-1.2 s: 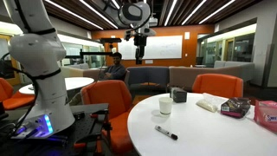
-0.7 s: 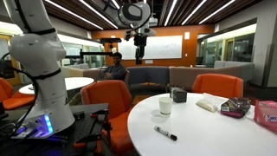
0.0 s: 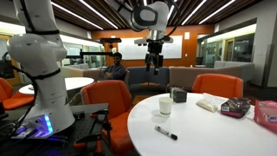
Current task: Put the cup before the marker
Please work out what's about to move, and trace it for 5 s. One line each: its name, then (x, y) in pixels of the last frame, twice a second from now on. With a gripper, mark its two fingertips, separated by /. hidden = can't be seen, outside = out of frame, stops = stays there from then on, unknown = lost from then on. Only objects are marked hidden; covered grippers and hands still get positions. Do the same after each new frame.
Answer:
white paper cup: (165, 106) (165, 106) (165, 106) (166, 106) (169, 107) (174, 111) (179, 116) (178, 121) (168, 123) (160, 123) (158, 122)
marker with black cap: (166, 133) (166, 133) (166, 133) (166, 133) (166, 133) (166, 133) (166, 133) (166, 133) (164, 134) (160, 135) (160, 134)
gripper: (155, 75)/(148, 71) (172, 92)/(163, 86) (176, 106)/(167, 98) (175, 108)/(169, 104) (174, 107)/(173, 107) (184, 107)/(183, 106) (186, 114)/(186, 114) (185, 121)/(185, 121) (174, 123)/(174, 122) (166, 123)/(165, 122) (166, 120)/(165, 120)

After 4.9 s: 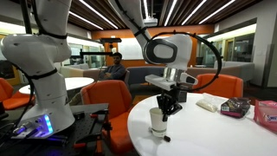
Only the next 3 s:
white paper cup: (158, 122) (158, 120) (151, 120) (148, 125) (147, 128) stops
gripper: (165, 121)/(164, 121) (165, 119)/(164, 119) (156, 120)/(156, 120) (154, 125)/(153, 124) (152, 129)/(152, 129) (156, 131)/(149, 125) (154, 119)/(142, 108)

